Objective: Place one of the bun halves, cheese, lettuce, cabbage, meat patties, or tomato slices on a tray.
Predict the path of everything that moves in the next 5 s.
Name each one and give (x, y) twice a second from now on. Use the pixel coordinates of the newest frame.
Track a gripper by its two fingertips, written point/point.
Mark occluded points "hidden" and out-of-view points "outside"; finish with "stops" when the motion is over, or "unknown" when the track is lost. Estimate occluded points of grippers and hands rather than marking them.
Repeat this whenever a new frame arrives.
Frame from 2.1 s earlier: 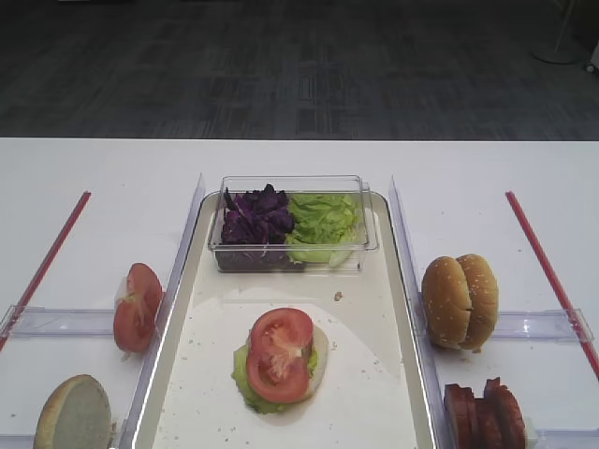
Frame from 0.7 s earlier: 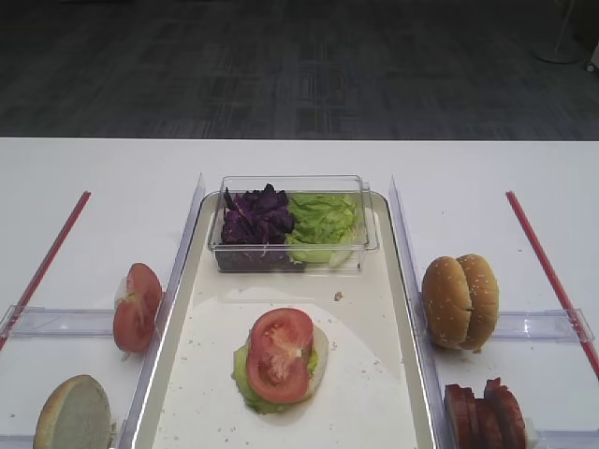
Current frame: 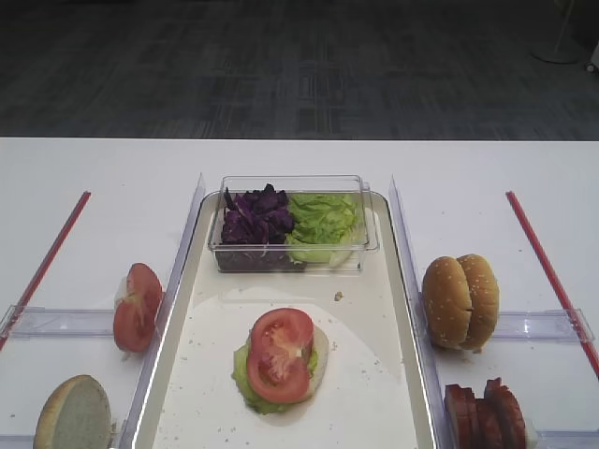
robot's right gripper: outside outside (596, 374)/outside (478, 367)/(571, 366) (393, 390)/(485, 392) (393, 398)/(477, 402) (390, 395)/(463, 398) (389, 420)/(459, 423) (399, 424)/(455, 427) (422, 428)/(456, 428) (443, 428)/(457, 428)

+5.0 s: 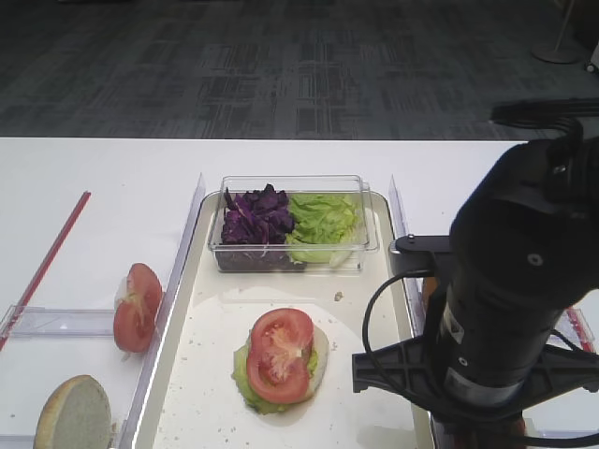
round pink meat slice: (467, 420) (467, 420) (467, 420) (465, 405) (465, 367) (484, 354) (482, 325) (438, 304) (374, 280) (298, 289) (268, 285)
robot's right gripper: (443, 428)/(457, 428) (445, 426)/(459, 427) (453, 414)/(468, 415) (460, 399)/(475, 400) (454, 354)/(469, 355) (478, 344)/(493, 344) (482, 328)/(496, 329) (448, 279)/(461, 280) (382, 271)/(394, 272) (292, 277)/(303, 281) (272, 271)/(282, 275)

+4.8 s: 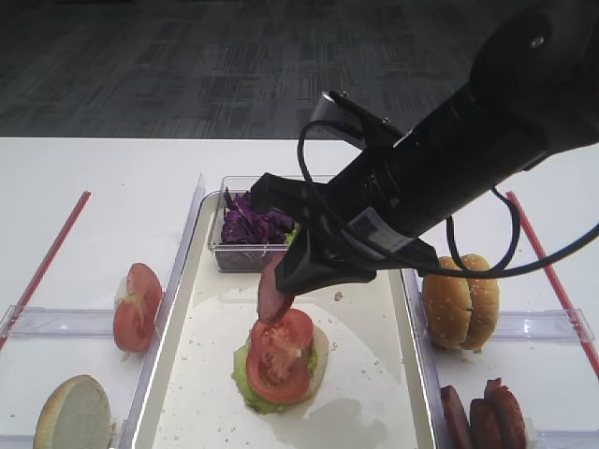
round pink meat slice: (276, 289) (259, 280) (259, 296) (263, 314) (267, 332) (267, 332) (278, 336) (285, 340) (287, 342) stops
robot's right gripper: (278, 276)/(288, 279) (263, 266)/(273, 270) (262, 283)/(272, 287) (266, 310)/(276, 314) (269, 321)/(278, 324) (268, 320)/(279, 323) (253, 315)/(293, 327) (250, 316)/(308, 333) (254, 321)/(317, 339) (242, 305)/(305, 324) (233, 244)/(301, 264)

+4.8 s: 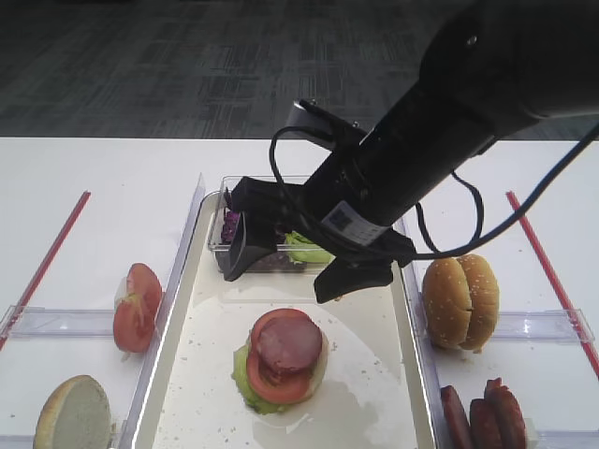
robot's right gripper: (237, 270)/(303, 289) (232, 215)/(303, 235) (291, 209)/(359, 225) (474, 201)/(544, 209) (543, 204)/outside (543, 202)/outside (555, 220)/outside outside outside outside outside

